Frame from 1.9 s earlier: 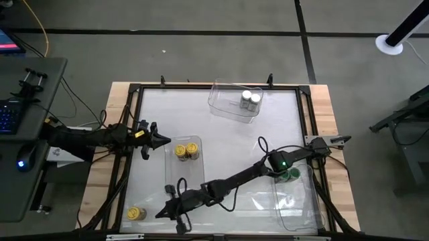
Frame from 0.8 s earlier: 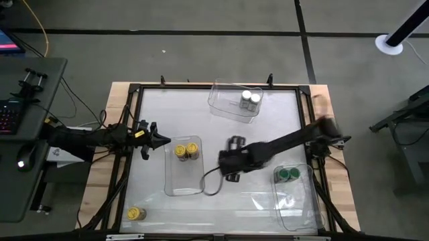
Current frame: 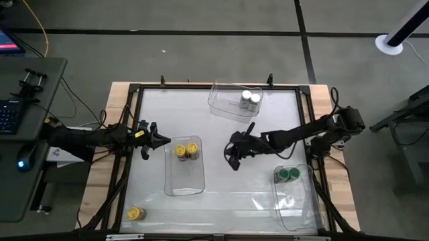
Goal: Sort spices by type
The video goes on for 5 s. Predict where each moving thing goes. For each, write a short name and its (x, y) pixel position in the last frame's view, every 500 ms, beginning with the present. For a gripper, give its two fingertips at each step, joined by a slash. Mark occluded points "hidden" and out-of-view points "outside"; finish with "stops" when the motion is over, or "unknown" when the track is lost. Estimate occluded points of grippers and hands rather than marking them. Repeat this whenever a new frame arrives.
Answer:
yellow-capped spice jar: (137, 214) (137, 214) (137, 214) (137, 214) (137, 213) (139, 212) hidden (153, 181) (153, 180) (154, 179) (152, 175)
robot's left gripper: (171, 141)/(171, 141) (170, 136)/(170, 136) (165, 144)/(165, 144) (133, 211)/(133, 211) (133, 217)/(133, 217) (140, 205)/(140, 205) (147, 188)/(147, 188) (145, 178)/(145, 178) (146, 172)/(147, 184) (148, 170)/(153, 184) (149, 169)/(154, 181)
robot's right gripper: (224, 153)/(224, 153) (205, 147)/(205, 147) (204, 145)/(204, 145) (208, 143)/(208, 143) (208, 141)/(208, 141) (208, 141)/(208, 141) (208, 141)/(208, 141) (208, 140)/(208, 140) stops

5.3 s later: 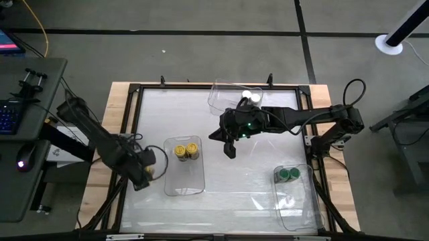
yellow-capped spice jar: (148, 171) hidden hidden (177, 164) (174, 161) (173, 164) (168, 171) hidden hidden hidden hidden
yellow-capped spice jar: (182, 153) (182, 153) (180, 152) (177, 152) (174, 153) stops
yellow-capped spice jar: (192, 151) (192, 151) (191, 151) (188, 151) (186, 150) (186, 150) (186, 150) (186, 150) (186, 150) (185, 150) (182, 149)
clear plastic bin: (184, 166) (184, 166) (183, 166) (180, 167) (178, 167) (178, 167) (178, 167) (178, 167) (178, 167) stops
robot's left gripper: (144, 165)/(146, 173) (168, 154)/(166, 163) (172, 156)/(169, 164) (165, 148)/(164, 157) (162, 144)/(163, 157) (164, 140)/(165, 154) (162, 136)/(165, 151) (168, 156)/(166, 172) (168, 171)/(168, 186) (169, 169)/(171, 183) (171, 173)/(171, 175)

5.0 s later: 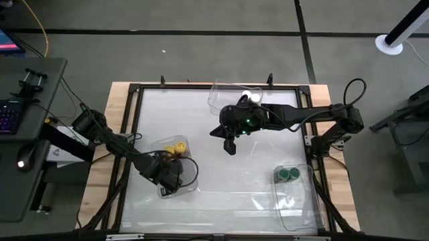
yellow-capped spice jar: hidden (164, 170) (162, 170) (165, 177) (170, 178) (173, 177) (171, 176) (170, 176) (166, 173) (163, 172) (164, 169)
yellow-capped spice jar: (171, 153) (166, 153) (166, 153) (166, 153) (166, 153) (166, 153) (164, 150) (163, 147) (159, 144) stops
yellow-capped spice jar: (182, 149) (176, 149) (176, 149) (176, 149) (176, 149) (177, 149) (175, 147) (174, 146) stops
clear plastic bin: (174, 167) (170, 167) (170, 167) (170, 167) (170, 167) (170, 167) (166, 166) (162, 166) (158, 163) stops
robot's left gripper: (171, 173)/(171, 175) (169, 173)/(169, 173) (154, 165)/(155, 171) (161, 166)/(155, 181) (168, 165)/(159, 176) (170, 165)/(160, 176) (166, 165)/(155, 174) (166, 163)/(155, 172) (159, 163)/(148, 171) (157, 163)/(150, 169) (168, 169)/(168, 169)

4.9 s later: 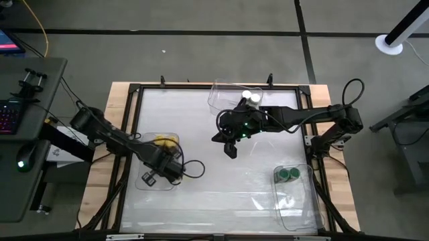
yellow-capped spice jar: (164, 169) hidden hidden (160, 169) (163, 171) (167, 174) (168, 177) (168, 180) (174, 182) (177, 183) (180, 179)
robot's left gripper: (166, 169)/(166, 169) (155, 147)/(155, 147) (149, 149)/(149, 149) (151, 147)/(151, 147) (151, 156)/(151, 156) (156, 170)/(156, 170) (157, 172)/(156, 175) (169, 166)/(163, 177) (174, 169)/(167, 180) stops

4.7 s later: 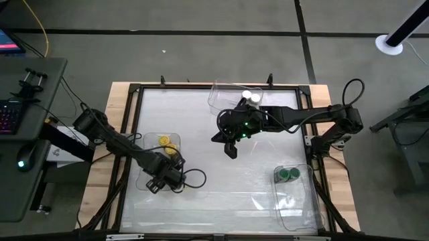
yellow-capped spice jar: (177, 183) (182, 177) (182, 173) (180, 168) (176, 162) (171, 156) (170, 161) (170, 167) (172, 165) (173, 163) (174, 161)
robot's left gripper: (176, 171)/(167, 180) (177, 169)/(168, 178) (177, 166)/(168, 175) (179, 171)/(176, 176) (171, 146)/(171, 152) (172, 149)/(173, 153) (172, 157)/(173, 161) (172, 163)/(173, 168) (174, 158)/(176, 162) (176, 151)/(181, 161) (177, 153)/(182, 164)
robot's right gripper: (212, 140)/(212, 140) (212, 140)/(212, 140) (212, 140)/(212, 140) (212, 140)/(212, 140) (210, 139)/(210, 139) (202, 134)/(202, 134) (183, 150)/(183, 150) (165, 163)/(165, 163) (172, 158)/(172, 158) (175, 156)/(175, 156) (176, 152)/(176, 152)

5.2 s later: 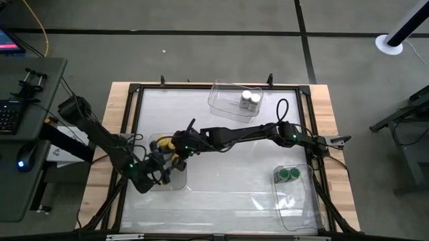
yellow-capped spice jar: (175, 161) (178, 159) (176, 160) (175, 161) (174, 162) (178, 161) (184, 160) (185, 159) (185, 159) (184, 158) (181, 157)
robot's left gripper: (176, 151)/(181, 163) (172, 150)/(175, 162) (154, 186)/(154, 186) (141, 177)/(141, 177) (133, 170)/(133, 170) (144, 174)/(144, 174) (156, 171)/(156, 171) stops
robot's right gripper: (173, 151)/(173, 151) (178, 144)/(178, 144) (186, 159)/(186, 159) (181, 161)/(181, 161) (181, 162)/(181, 162) (186, 161)/(186, 161) (188, 161)/(188, 161) (191, 156)/(191, 156) (191, 154)/(191, 154) (187, 156)/(187, 156) (184, 147)/(184, 147)

